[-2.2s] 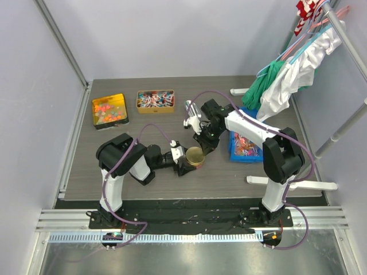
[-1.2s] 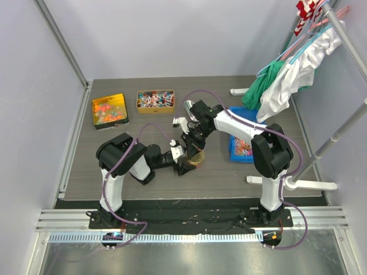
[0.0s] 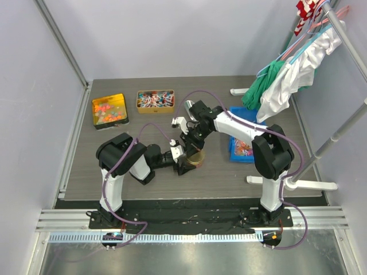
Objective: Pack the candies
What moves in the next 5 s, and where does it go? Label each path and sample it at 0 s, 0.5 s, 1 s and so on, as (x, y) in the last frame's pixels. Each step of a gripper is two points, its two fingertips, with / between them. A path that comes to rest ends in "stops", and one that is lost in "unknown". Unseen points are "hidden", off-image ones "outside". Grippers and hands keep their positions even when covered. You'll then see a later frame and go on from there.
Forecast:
robot's right gripper: (189, 156)/(189, 156) (196, 145)/(198, 142) (195, 147)/(196, 145) (200, 149)/(200, 148) (205, 158)/(205, 158) (210, 158)/(211, 141) (204, 160)/(199, 143) (198, 161)/(192, 144) (197, 161)/(193, 145) (193, 161)/(197, 146) (189, 157)/(197, 143)

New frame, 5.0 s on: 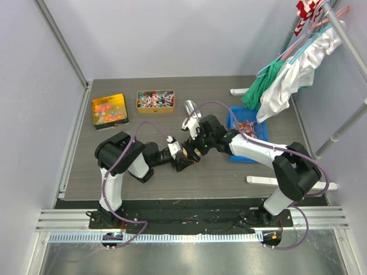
gold jar lid: (192, 151) (192, 151) (193, 153) (195, 158) (195, 159) (194, 157) (193, 153) (190, 149) (194, 150) (198, 154) (198, 156)
clear jar of candies: (192, 155) (192, 155) (193, 157) (194, 161) (194, 162) (194, 161) (193, 157) (190, 153) (194, 154) (198, 158) (198, 159)
robot's left gripper: (188, 148)/(194, 162) (189, 148)/(194, 162) (190, 151)/(194, 165) (194, 155)/(195, 170) (195, 156)/(196, 171) (194, 155)/(196, 170) (190, 150)/(194, 164) (184, 149)/(191, 160) (188, 151)/(193, 162) (191, 153)/(195, 169) (194, 154)/(196, 172)
robot's right gripper: (189, 157)/(197, 144) (194, 149)/(201, 132) (202, 161)/(198, 143) (202, 166)/(195, 148) (198, 168)/(192, 150) (197, 167)/(194, 151) (189, 160)/(194, 145) (185, 154)/(194, 141) (195, 147)/(201, 130) (207, 158)/(203, 140) (207, 161)/(202, 143)

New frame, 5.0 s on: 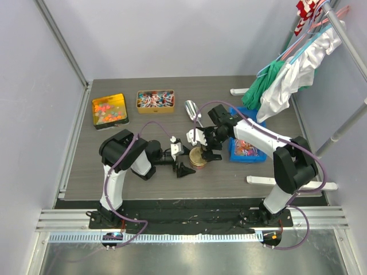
gold jar lid: (198, 156) (198, 156) (198, 157) (196, 158) (194, 158) (192, 158) (191, 158) (190, 156) (189, 154) (188, 157) (186, 166)
clear jar of candies: (198, 159) (198, 160) (198, 160) (196, 161) (194, 161) (192, 161) (191, 161) (190, 160) (189, 158) (188, 161) (186, 170)
robot's left gripper: (194, 154)/(196, 171) (194, 155)/(196, 172) (194, 155)/(196, 172) (194, 155)/(196, 172) (194, 155)/(196, 171) (195, 156)/(196, 171) (192, 155)/(195, 170) (191, 153)/(194, 168) (188, 149)/(194, 164) (190, 159)/(191, 174) (188, 162)/(187, 177)
robot's right gripper: (207, 161)/(202, 143) (205, 164)/(199, 147) (200, 164)/(195, 149) (197, 165)/(193, 150) (193, 166)/(189, 150) (192, 165)/(190, 150) (187, 163)/(189, 148) (187, 163)/(191, 146) (206, 152)/(211, 135) (210, 150)/(215, 132) (213, 153)/(218, 133)

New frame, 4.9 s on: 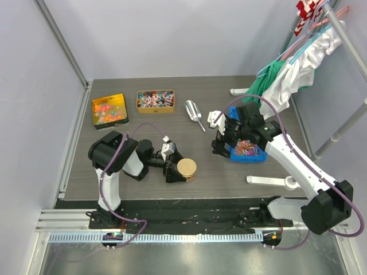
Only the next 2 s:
gold jar lid: (186, 167) (187, 158) (188, 154) stops
clear jar of candies: (186, 171) (187, 161) (188, 158) stops
robot's left gripper: (188, 164)/(186, 179) (183, 152)/(187, 168) (178, 148)/(183, 165) (174, 131)/(178, 148) (147, 108)/(154, 132)
robot's right gripper: (213, 152)/(218, 132) (213, 155)/(218, 135) (214, 158)/(218, 139) (213, 159)/(219, 140) (215, 137)/(225, 113)

